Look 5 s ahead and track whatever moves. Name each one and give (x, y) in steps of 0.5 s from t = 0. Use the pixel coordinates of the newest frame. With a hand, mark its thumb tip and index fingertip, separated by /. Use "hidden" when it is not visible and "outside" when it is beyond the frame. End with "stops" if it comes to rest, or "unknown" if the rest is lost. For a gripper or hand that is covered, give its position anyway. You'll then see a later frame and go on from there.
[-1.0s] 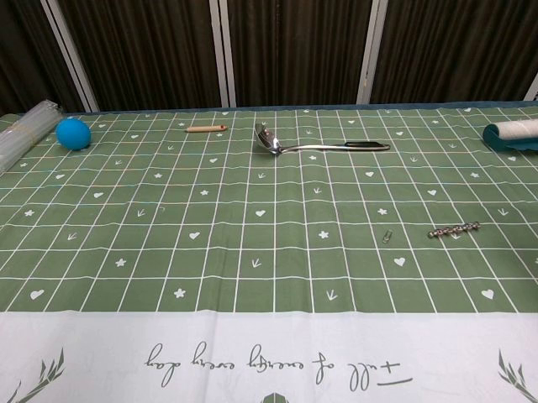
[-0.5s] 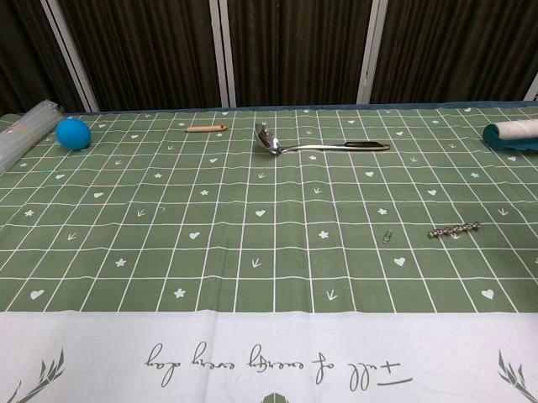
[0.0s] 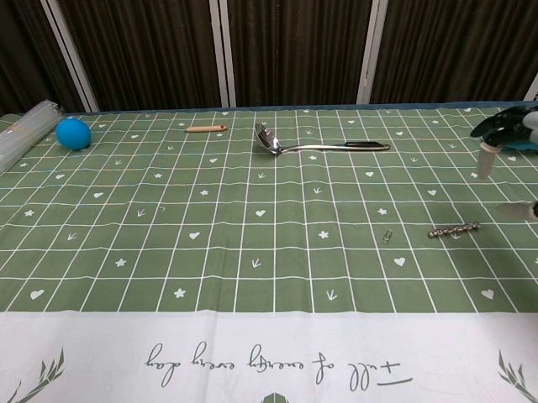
metallic beaded magnet stick: (454, 229) (454, 229) (454, 229) (454, 229) (454, 229) (449, 227) (447, 229) (446, 229) (436, 216) (413, 201) (397, 189)
right robot hand: (497, 208)/(483, 178) (455, 217)/(450, 201) (442, 231)/(440, 218) (438, 235)/(435, 225) (435, 237)/(433, 230) (431, 239)/(429, 232) (428, 240)/(424, 233) (426, 240)/(424, 234) (420, 220)/(419, 213) (412, 192)/(413, 187) (400, 176)/(401, 170)

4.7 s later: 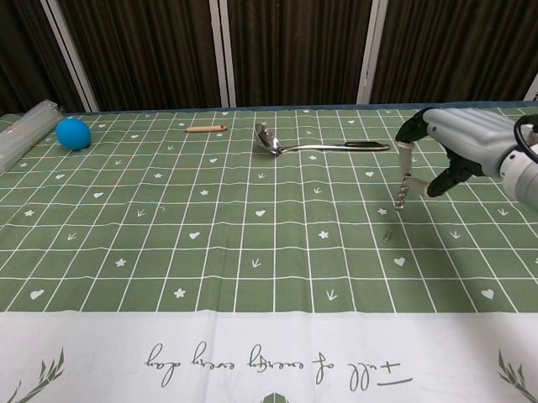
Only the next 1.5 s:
metallic beaded magnet stick: (403, 192) (392, 186) (396, 201) (393, 210)
right robot hand: (405, 181)/(407, 175) (395, 172)/(396, 166) (399, 188)/(400, 181) (396, 198)/(397, 192)

